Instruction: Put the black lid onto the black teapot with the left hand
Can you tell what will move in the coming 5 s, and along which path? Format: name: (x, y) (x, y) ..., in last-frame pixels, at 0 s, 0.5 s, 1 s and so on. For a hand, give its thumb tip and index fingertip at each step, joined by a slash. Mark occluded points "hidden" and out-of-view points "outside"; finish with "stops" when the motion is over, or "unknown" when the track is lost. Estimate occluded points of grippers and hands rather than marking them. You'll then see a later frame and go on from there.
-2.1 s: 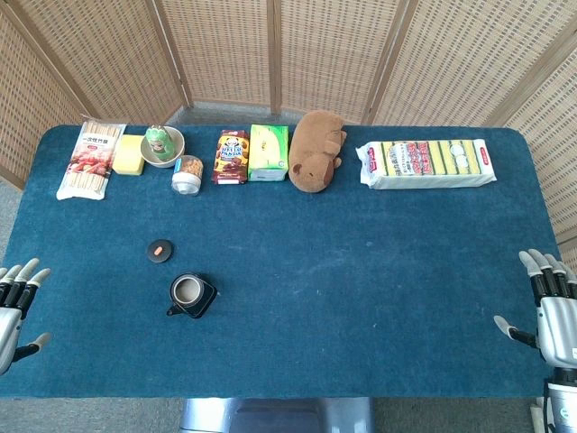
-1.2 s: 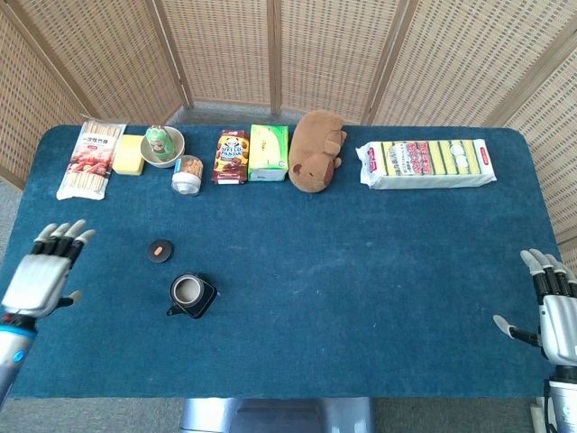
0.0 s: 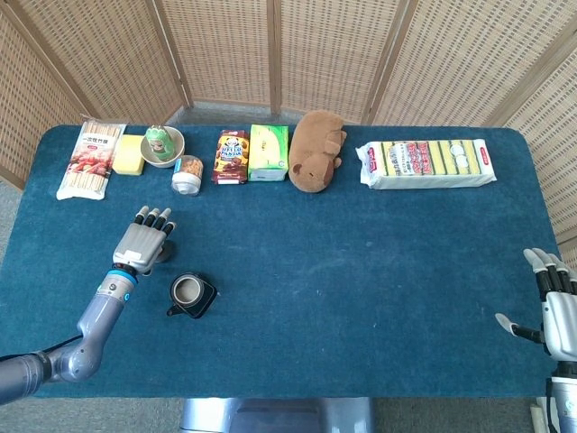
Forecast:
black lid with orange knob: (161, 251) (162, 251) (162, 251) (162, 251) (162, 251) (162, 251) hidden hidden (166, 254) (177, 273) hidden
left robot hand: (154, 261)/(174, 225) (158, 258)/(176, 227) (158, 257)/(173, 229) (158, 256)/(170, 234) (159, 256)/(170, 236) (161, 255)/(170, 240) (163, 253)/(171, 243) (162, 251)/(171, 241) (163, 257)/(174, 247) (174, 276)/(186, 267) (184, 287)/(196, 277)

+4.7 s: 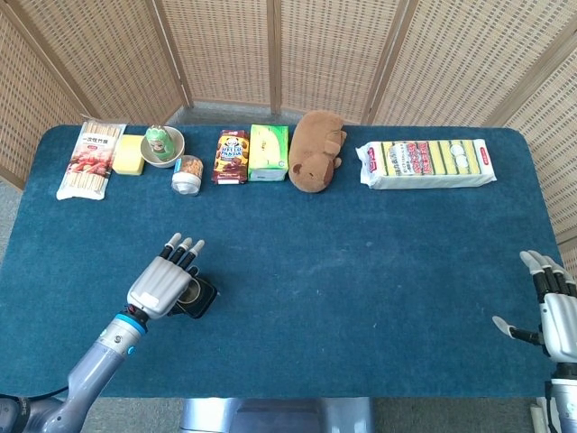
black lid with orange knob: (182, 281) hidden (191, 287) stops
left robot hand: (179, 285)/(191, 275) (188, 288)/(199, 279) (189, 290)/(202, 279) (185, 294)/(206, 265) (181, 294)/(206, 251) (178, 291)/(201, 244) (182, 289)/(210, 242) (181, 289)/(208, 241) (182, 286)/(212, 236) (182, 287)/(212, 235) (177, 287)/(206, 234)

